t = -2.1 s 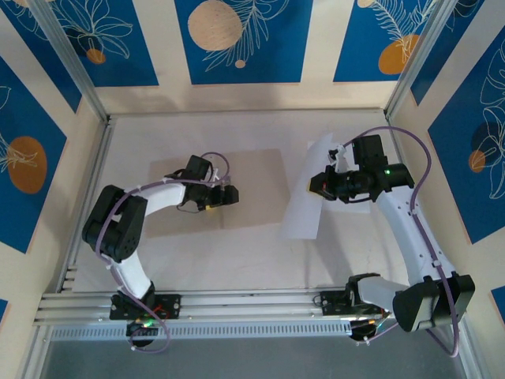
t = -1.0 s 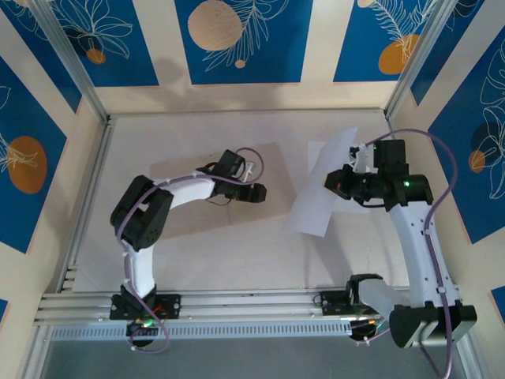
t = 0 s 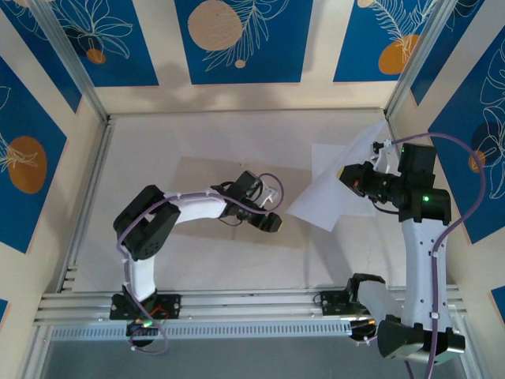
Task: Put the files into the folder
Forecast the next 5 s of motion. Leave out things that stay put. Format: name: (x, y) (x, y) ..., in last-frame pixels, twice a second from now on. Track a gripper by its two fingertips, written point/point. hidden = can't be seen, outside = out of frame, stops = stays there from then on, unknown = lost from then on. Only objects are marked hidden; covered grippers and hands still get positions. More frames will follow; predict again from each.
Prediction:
white paper sheet: (334, 181) (320, 171) (277, 166) (226, 170) (234, 170) (230, 177) (224, 174) (224, 174) (225, 176) (227, 175) (234, 173)
robot's left gripper: (265, 219)/(279, 227) (236, 195)/(254, 200) (172, 217)/(194, 209) (173, 222)/(193, 210) (174, 228)/(193, 215) (168, 225)/(188, 213) stops
robot's right gripper: (338, 174)/(339, 174) (324, 162)/(324, 163) (276, 162)/(277, 162) (228, 169)/(228, 169) (236, 168)/(236, 168) (234, 177)/(234, 177) (231, 174)/(232, 173) (231, 174)/(231, 174) (232, 179)/(232, 179) (236, 179)/(236, 179) (243, 177)/(243, 177)

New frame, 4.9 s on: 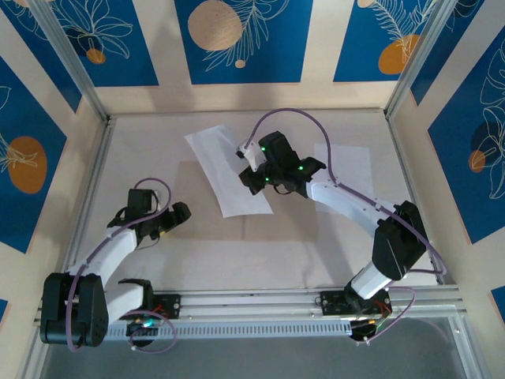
white paper sheet: (231, 172) (235, 176) (235, 177) (235, 178) (237, 180) (231, 180) (223, 178) (221, 178) (220, 180) (220, 186) (218, 186)
robot's right gripper: (241, 176)/(242, 176) (244, 182)/(244, 182) (243, 183)/(243, 183) (243, 182)/(244, 182) (244, 184)/(244, 184) (239, 183)/(239, 182) (234, 180)/(234, 180) (231, 180)/(231, 180) (231, 181)/(232, 181) (233, 183)/(235, 183) (232, 176)/(236, 176)

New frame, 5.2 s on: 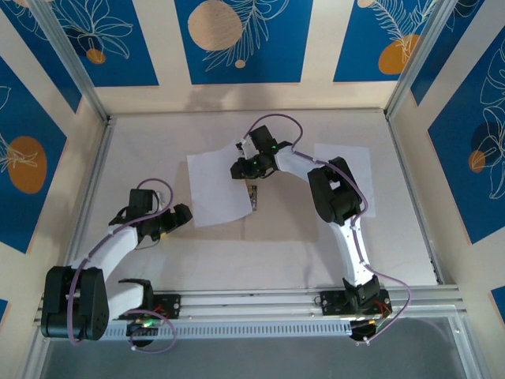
robot's right gripper: (232, 176)/(237, 176) (233, 169)/(233, 169) (238, 174)/(238, 174) (238, 177)/(238, 177) (239, 185)/(239, 185) (236, 181)/(237, 181) (235, 177)/(236, 177) (235, 179)/(235, 179) (234, 176)/(234, 176) (237, 170)/(237, 170) (237, 173)/(237, 172)

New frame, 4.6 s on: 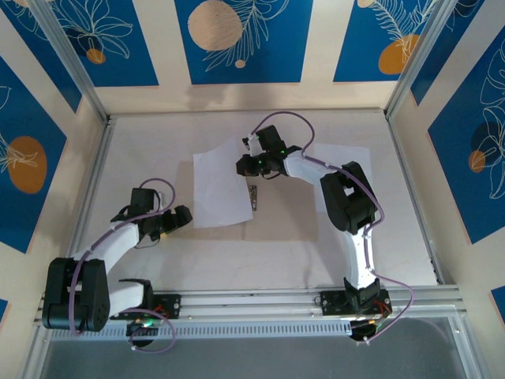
white paper sheet: (220, 186) (221, 187) (224, 189) (227, 190) (230, 192) (227, 192) (226, 194) (224, 194) (223, 191) stops
robot's right gripper: (237, 170)/(237, 170) (237, 173)/(237, 173) (239, 176)/(240, 176) (243, 177)/(243, 177) (247, 178)/(248, 178) (240, 175)/(246, 175) (243, 174)/(244, 174) (242, 176)/(242, 176) (241, 171)/(242, 171) (241, 170)/(242, 170) (236, 172)/(237, 172)

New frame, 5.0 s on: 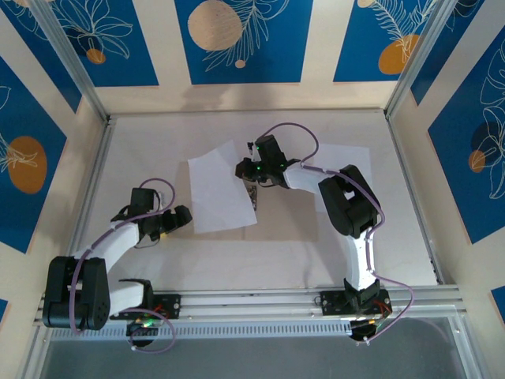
white paper sheet: (219, 189) (218, 189) (215, 193) (214, 192) (213, 192) (215, 193) (223, 190) (219, 190) (215, 190) (211, 193) (208, 196)
robot's right gripper: (236, 172)/(237, 172) (234, 173)/(235, 173) (231, 174)/(234, 175) (225, 172)/(229, 173) (219, 177)/(223, 178) (226, 179)/(227, 179) (232, 174)/(233, 174) (229, 178)/(229, 178) (226, 178)/(227, 178) (222, 180)/(223, 180) (221, 184)/(221, 184)

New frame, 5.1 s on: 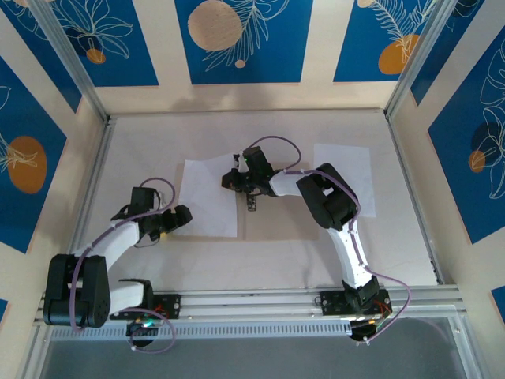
robot's left gripper: (167, 229)/(188, 217) (167, 229)/(188, 217) (167, 229)/(188, 217) (167, 228)/(188, 217) (168, 196)/(192, 189) (209, 185)/(232, 189) (211, 187)/(232, 195) (214, 192)/(233, 201) (211, 193)/(232, 200) (205, 193)/(227, 197) (205, 194)/(227, 200)
robot's right gripper: (221, 184)/(221, 184) (216, 183)/(217, 183) (216, 185)/(216, 185) (218, 177)/(227, 179) (250, 165)/(261, 167) (274, 203)/(285, 207) (275, 205)/(286, 209) stops

